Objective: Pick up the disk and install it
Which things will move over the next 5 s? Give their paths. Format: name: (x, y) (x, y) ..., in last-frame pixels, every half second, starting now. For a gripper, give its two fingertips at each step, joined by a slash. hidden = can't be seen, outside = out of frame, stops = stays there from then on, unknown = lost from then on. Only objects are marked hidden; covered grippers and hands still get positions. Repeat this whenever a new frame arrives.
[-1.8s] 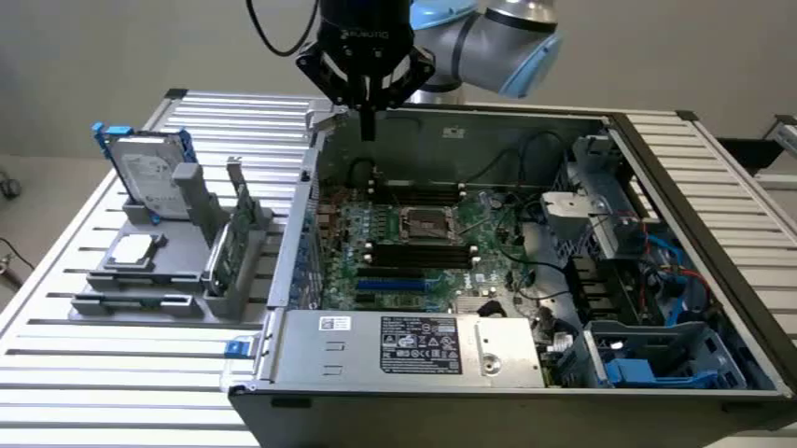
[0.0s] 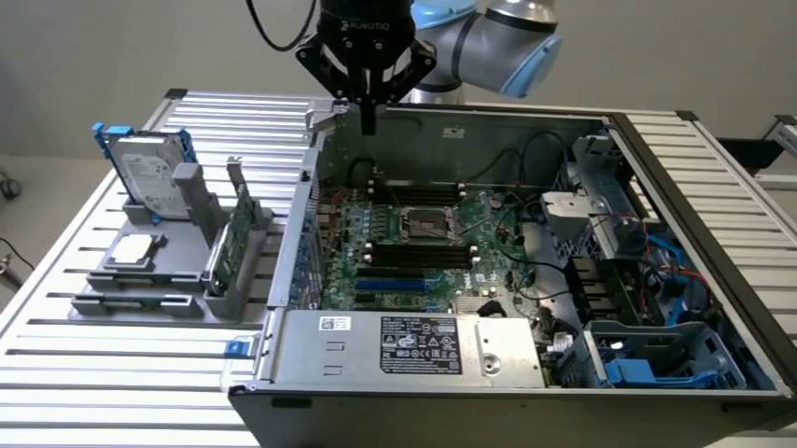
gripper: (372, 136)/(371, 136) (370, 135)/(369, 135) (352, 135)/(352, 135) (332, 133)/(331, 133) (313, 130)/(313, 130) (294, 126)/(294, 126) (276, 123)/(275, 123) (257, 120)/(256, 120) (238, 118)/(237, 118) (219, 117)/(218, 117) (201, 117)/(200, 117)

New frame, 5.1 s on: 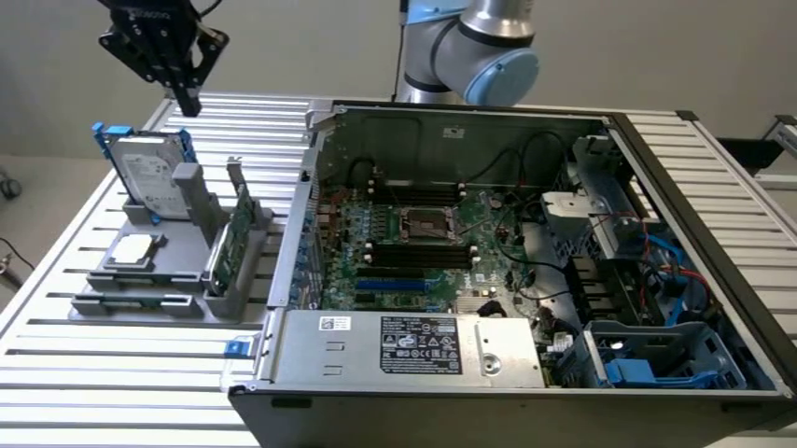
gripper: (198, 117)/(197, 117) (181, 117)/(181, 117) (166, 116)/(166, 116) (151, 116)/(151, 115) (135, 114)/(135, 114) (117, 114)/(116, 114) stops

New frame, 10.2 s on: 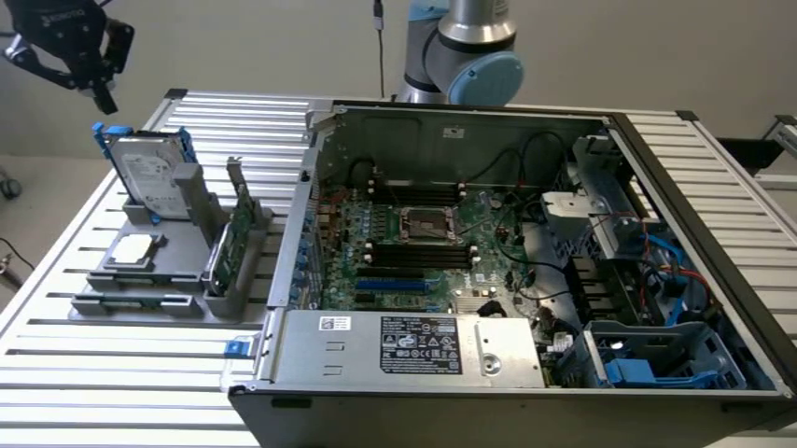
gripper: (111, 114)/(111, 114) (112, 114)/(111, 114) (112, 114)/(112, 114) (113, 114)/(112, 114) (113, 114)/(113, 114) (113, 114)/(113, 115) (114, 114)/(113, 115) (114, 114)/(114, 115) (115, 113)/(113, 117) (122, 114)/(111, 127) (126, 116)/(110, 136)

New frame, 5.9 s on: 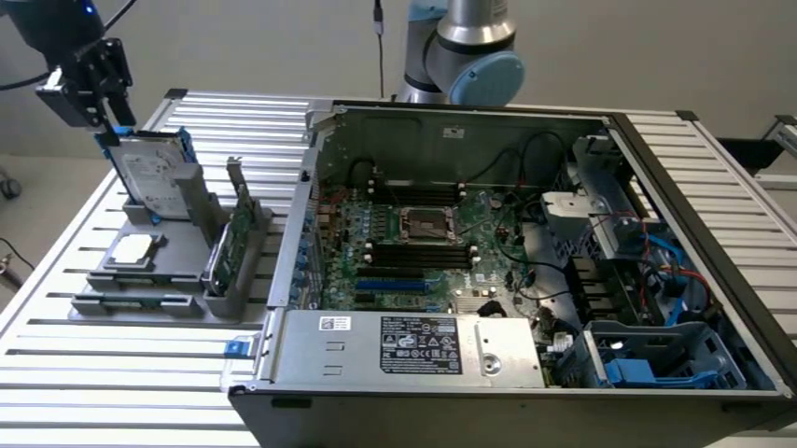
gripper: (130, 127)/(116, 148) (132, 133)/(118, 154) (134, 138)/(121, 158) (137, 143)/(124, 163) (138, 147)/(125, 168) stops

